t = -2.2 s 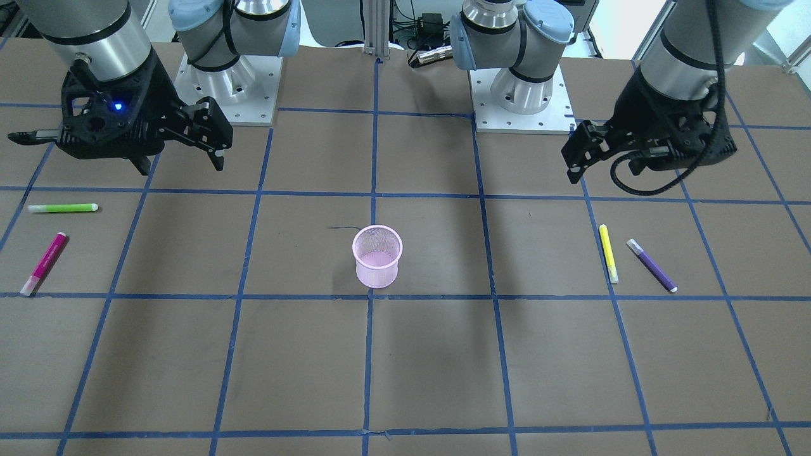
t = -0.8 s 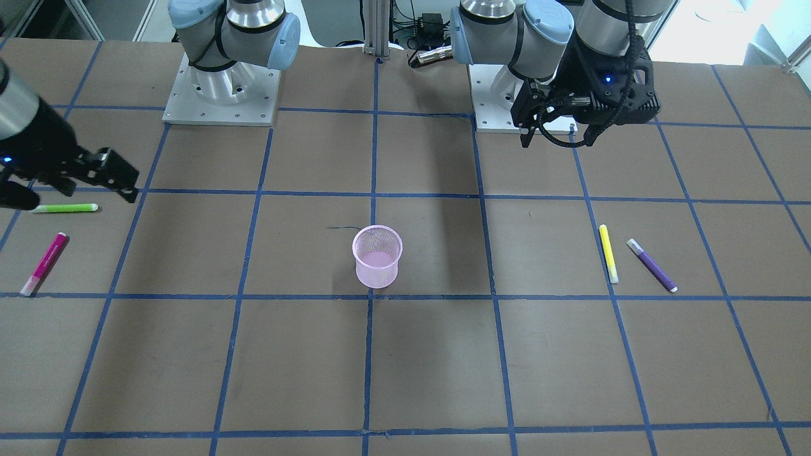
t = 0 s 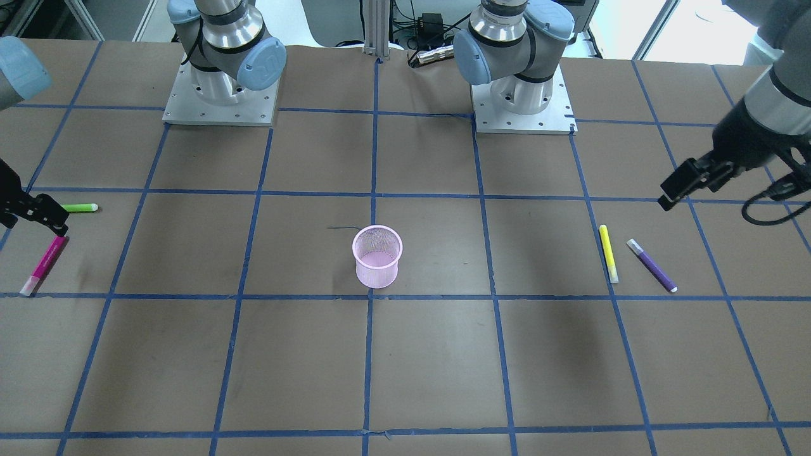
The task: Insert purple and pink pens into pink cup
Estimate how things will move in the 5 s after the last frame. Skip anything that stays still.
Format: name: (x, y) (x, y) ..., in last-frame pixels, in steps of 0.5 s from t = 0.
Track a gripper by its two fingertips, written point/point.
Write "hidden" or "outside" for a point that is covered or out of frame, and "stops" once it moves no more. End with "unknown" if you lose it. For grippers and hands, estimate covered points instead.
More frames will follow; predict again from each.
pink pen: (44, 263) (44, 263) (46, 263) (69, 263) (92, 262) (171, 246) (282, 220) (393, 194) (399, 204) (395, 217) (391, 229)
purple pen: (651, 265) (651, 265) (651, 265) (651, 265) (651, 265) (661, 264) (677, 264) (693, 264) (638, 261) (576, 259) (519, 256)
robot's left gripper: (715, 206)/(676, 225) (707, 253)/(674, 274) (699, 262)/(671, 284) (690, 271)/(664, 292) (679, 278)/(657, 295) (670, 283)/(661, 291) (680, 286)/(675, 290) (724, 289)/(718, 293) (686, 292)/(678, 297) (608, 279)/(600, 285) (550, 274)/(542, 280)
robot's right gripper: (69, 239)/(24, 231) (74, 248)/(35, 241) (63, 242)/(53, 240) (50, 236)/(41, 235) (124, 236)/(116, 235) (313, 216)/(307, 213) (410, 167)/(404, 163) (422, 179)/(416, 174) (412, 201)/(407, 196) (413, 205)/(408, 200) (410, 213)/(404, 205)

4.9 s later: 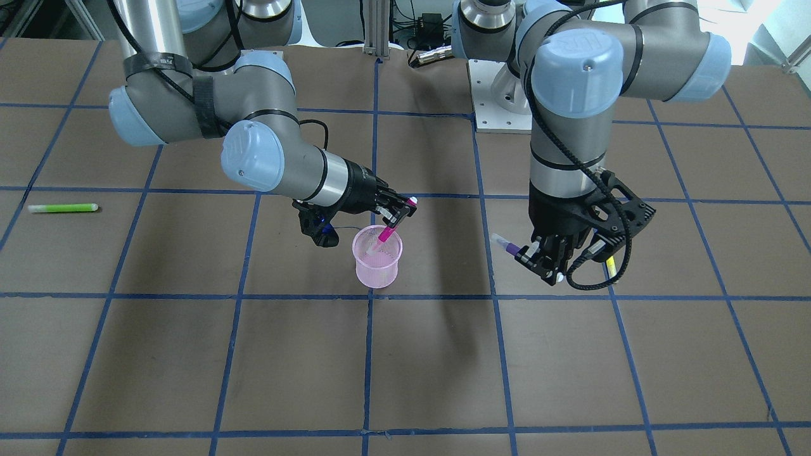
pink pen: (392, 228) (389, 236) (387, 244) (385, 252) stops
purple pen: (526, 257) (486, 253) (446, 250) (405, 246) (388, 252) (381, 256) (375, 260) stops
robot's left gripper: (557, 275)/(550, 281) (522, 269)/(514, 275) (471, 261)/(464, 267) (434, 259)/(426, 264) (413, 261)/(406, 266) (402, 262)/(395, 268) (409, 252)/(380, 271) (437, 247)/(386, 267) (530, 246)/(474, 259) (608, 214)/(550, 221) (599, 168)/(541, 169)
robot's right gripper: (412, 211)/(406, 204) (398, 232)/(384, 212) (335, 273)/(308, 245) (234, 249)/(189, 228) (182, 205)/(121, 190) (199, 181)/(137, 172) (206, 172)/(141, 178) (215, 172)/(152, 179) (221, 174)/(160, 173) stops

